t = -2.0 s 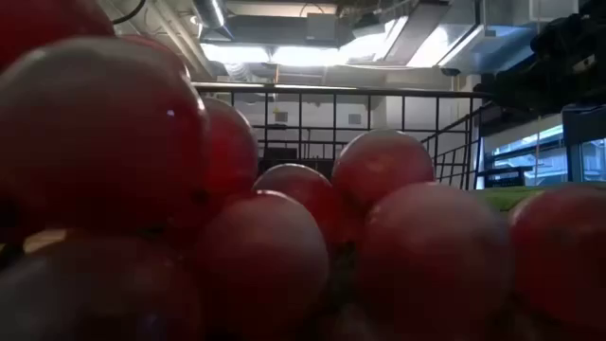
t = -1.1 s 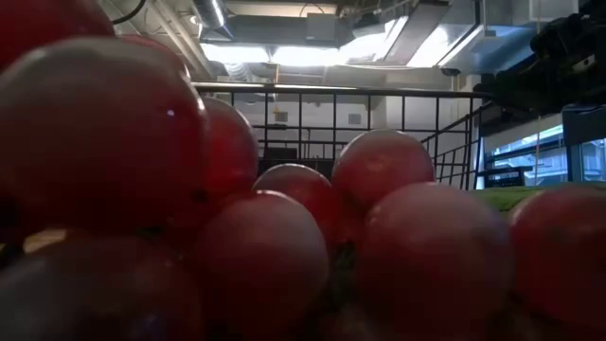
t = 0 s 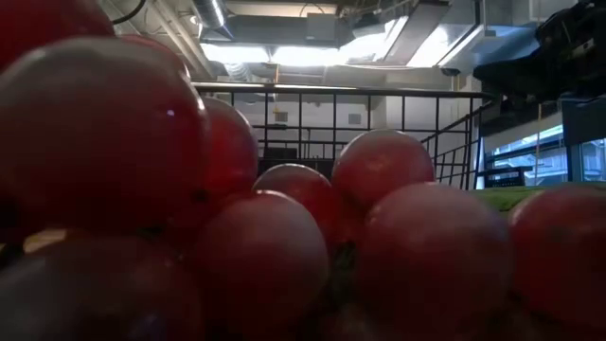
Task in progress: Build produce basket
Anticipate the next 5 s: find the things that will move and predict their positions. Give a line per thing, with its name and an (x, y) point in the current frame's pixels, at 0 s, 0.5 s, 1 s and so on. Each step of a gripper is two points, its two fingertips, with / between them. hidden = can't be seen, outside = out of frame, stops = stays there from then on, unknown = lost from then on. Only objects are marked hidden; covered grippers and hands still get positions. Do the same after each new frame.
robot's left gripper: (150, 87)/(150, 87) (150, 86)/(150, 86) (155, 61)/(155, 61) (147, 8)/(147, 8) (150, 12)/(150, 12) (149, 14)/(149, 14) (152, 7)/(152, 7) (157, 1)/(157, 1) (158, 9)/(158, 9) stops
robot's right gripper: (474, 74)/(474, 74) (467, 84)/(467, 84) (454, 58)/(454, 58) (423, 53)/(423, 53) (427, 53)/(430, 57) (448, 72)/(470, 83) (454, 106)/(476, 110) (425, 111)/(444, 117) (394, 157)/(410, 160) (393, 194)/(406, 194) (396, 211)/(409, 210)

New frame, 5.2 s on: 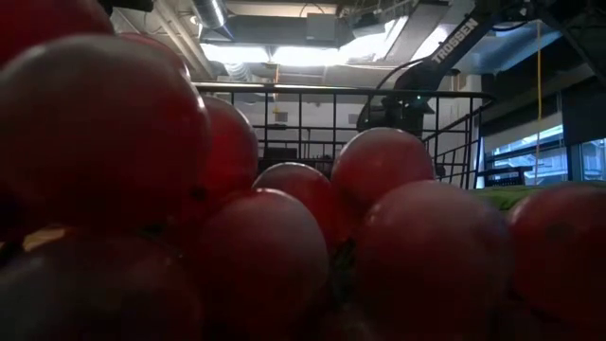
dark green pepper: hidden hidden hidden hidden (369, 102) (348, 62) (352, 109) (350, 147) hidden hidden hidden
robot's left gripper: (158, 10)/(158, 10) (158, 10)/(158, 10) (158, 11)/(158, 11) (172, 28)/(172, 28) (172, 42)/(172, 42) (171, 42)/(171, 42) (169, 46)/(169, 46) (169, 46)/(169, 46) (158, 34)/(158, 34) stops
robot's right gripper: (396, 212)/(409, 210) (400, 220)/(412, 218) (397, 215)/(400, 215) (376, 159)/(377, 159) (355, 94)/(356, 95) (330, 65)/(331, 67) (328, 110)/(329, 111) (338, 176)/(339, 176) (340, 198)/(340, 197) (329, 195)/(332, 195) (324, 194)/(328, 194)

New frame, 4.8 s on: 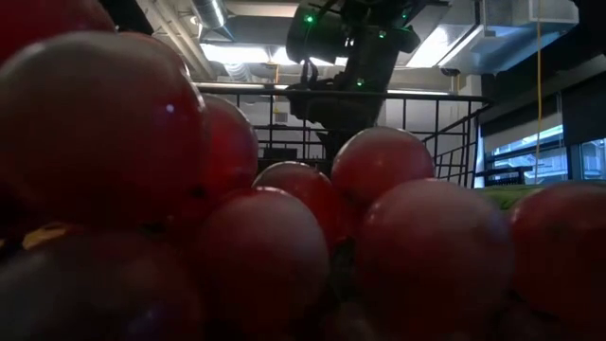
robot's left gripper: (158, 34)/(158, 34) (158, 34)/(158, 34) (158, 34)/(158, 34) (158, 34)/(158, 34) (160, 36)/(160, 36) (160, 36)/(160, 36) (161, 33)/(161, 33) (140, 34)/(140, 34) (69, 27)/(69, 27) (56, 30)/(54, 16) (24, 1)/outside
robot's right gripper: (328, 195)/(331, 195) (322, 194)/(328, 193) (294, 166)/(299, 175) (324, 210)/(330, 214) (334, 214)/(340, 214) (326, 199)/(330, 196) (302, 109)/(304, 112) (316, 27)/(315, 35) outside outside outside

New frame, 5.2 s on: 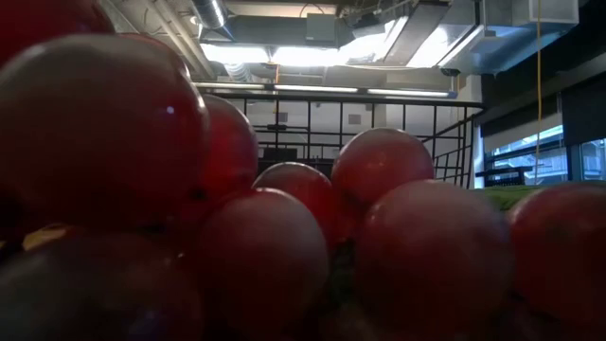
long green vegetable: (473, 216) (473, 216) (473, 216) (473, 216) (473, 216) (473, 216) (426, 197) (426, 198) (422, 200) hidden hidden
robot's right gripper: outside outside outside outside outside/(576, 109) outside outside outside/(599, 271) outside/(585, 258) (555, 168)/(539, 175) (479, 33)/(471, 46)

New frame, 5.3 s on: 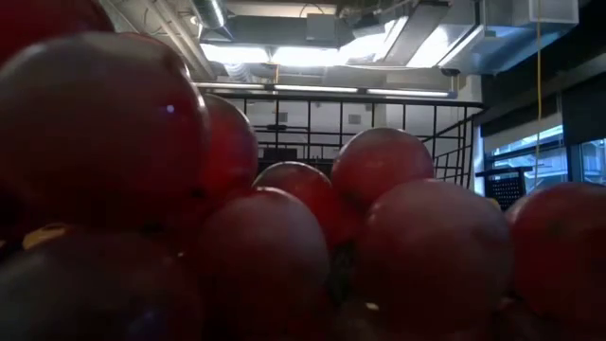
robot's left gripper: outside outside outside (153, 9)/(151, 3) (153, 14)/(150, 7) (153, 14)/(150, 7) (177, 40)/(180, 36) (186, 75)/(193, 73) (205, 84)/(210, 82) (209, 88)/(213, 86) (207, 89)/(212, 87)
robot's right gripper: outside (372, 16)/(372, 20) (382, 122)/(382, 124) (404, 198)/(403, 198) (401, 200)/(399, 201) (385, 146)/(386, 154) (352, 65)/(357, 71) (362, 94)/(365, 101) (339, 137)/(345, 145) (348, 170)/(347, 174) (354, 196)/(354, 196)

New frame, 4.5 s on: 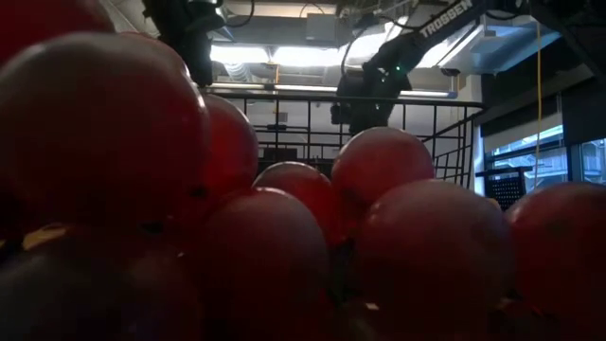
light green pear-shaped produce: hidden hidden hidden hidden (339, 181) (327, 114) (345, 122) hidden hidden hidden hidden
robot's right gripper: (348, 170)/(347, 174) (354, 196)/(354, 196) (356, 213)/(356, 211) (356, 216)/(356, 215) (358, 187)/(358, 188) (353, 112)/(352, 117) (372, 103)/(369, 112) (395, 173)/(391, 177) (400, 177)/(390, 185) (374, 139)/(366, 150) (354, 111)/(359, 117)

